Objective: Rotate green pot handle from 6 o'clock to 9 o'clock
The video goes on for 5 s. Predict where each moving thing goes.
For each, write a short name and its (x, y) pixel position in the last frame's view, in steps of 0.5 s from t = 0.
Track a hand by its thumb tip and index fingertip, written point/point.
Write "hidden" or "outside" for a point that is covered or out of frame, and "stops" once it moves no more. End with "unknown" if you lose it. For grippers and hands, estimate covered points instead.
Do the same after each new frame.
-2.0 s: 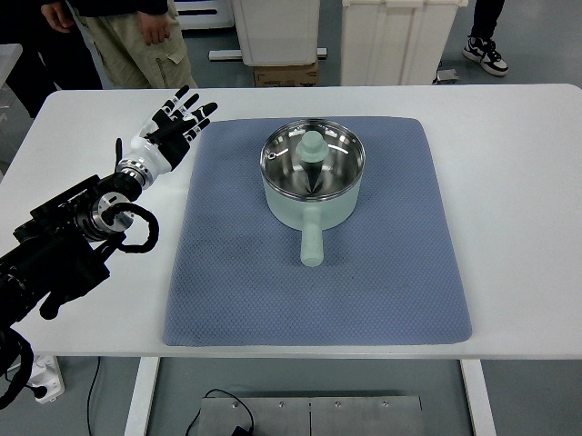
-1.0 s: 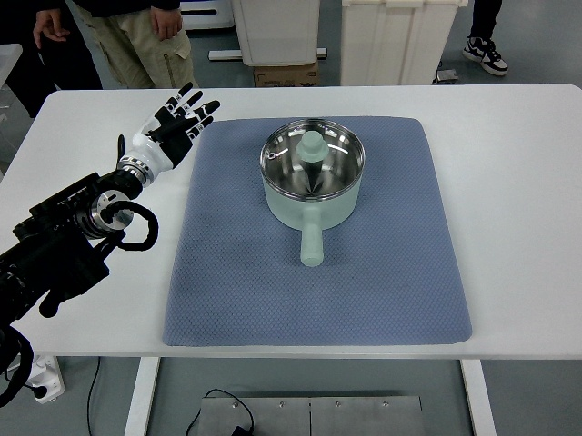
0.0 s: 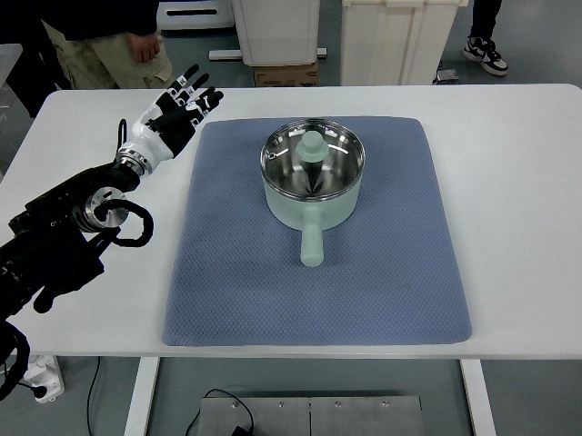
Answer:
black and white robot hand: (221, 94)/(196, 66) (229, 51)/(221, 33) (237, 8)/(245, 1) (293, 120)/(357, 32) (327, 218)/(432, 105) (326, 271)/(437, 211) (316, 292)/(425, 260) (292, 302)/(394, 288) (265, 301)/(362, 298) (244, 294)/(337, 296) (223, 285)/(312, 291)

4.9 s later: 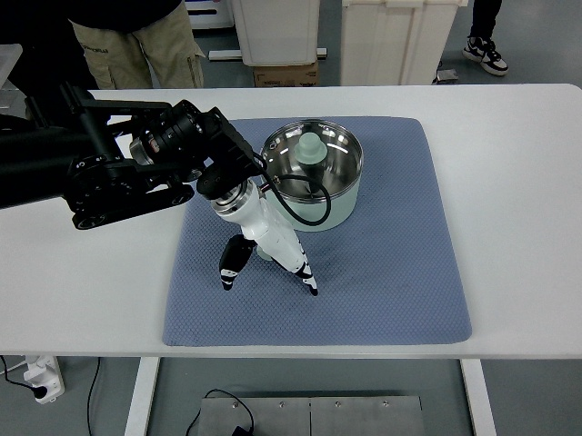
green pot with lid: (308, 179) (306, 178) (303, 177) (298, 175) (294, 171) (291, 167) stops
black and white robot hand: (226, 289)/(316, 294) (209, 264)/(294, 274) (199, 253)/(286, 260) (179, 245)/(266, 255) (165, 225)/(249, 235) (150, 212)/(231, 219) (150, 217)/(231, 224) (210, 256)/(301, 256) (315, 248)/(412, 197) (324, 99)/(358, 44) (262, 44)/(256, 2)

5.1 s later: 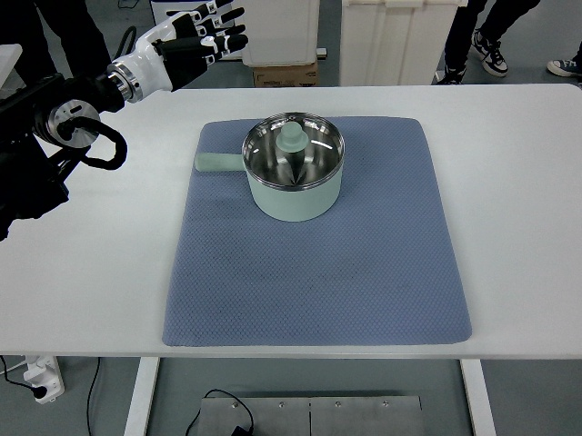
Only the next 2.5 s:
black and white robot hand: (246, 40)/(235, 0) (225, 58)/(207, 26) (203, 76)/(179, 53) (188, 85)/(160, 66) (196, 94)/(168, 77) (196, 101)/(168, 84)

